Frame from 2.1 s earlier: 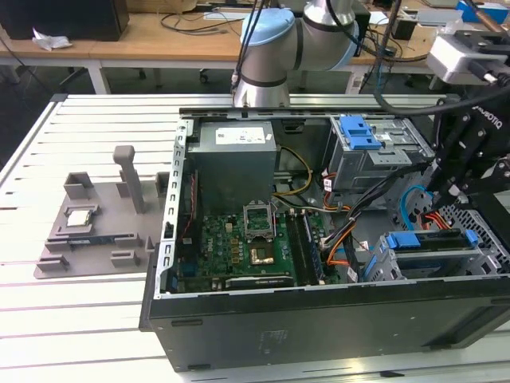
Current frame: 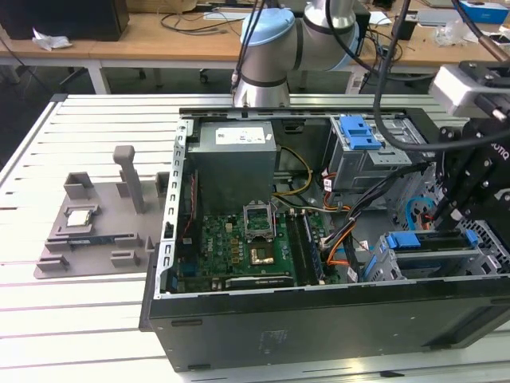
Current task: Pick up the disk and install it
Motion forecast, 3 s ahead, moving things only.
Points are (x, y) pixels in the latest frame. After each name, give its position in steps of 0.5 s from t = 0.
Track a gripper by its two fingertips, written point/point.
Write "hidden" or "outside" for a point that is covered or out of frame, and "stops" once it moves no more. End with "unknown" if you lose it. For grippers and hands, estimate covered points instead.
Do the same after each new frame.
black robot gripper: (433, 217)/(440, 226) (431, 220)/(438, 228) (429, 222)/(435, 231) (427, 224)/(433, 233) (426, 226)/(432, 234) stops

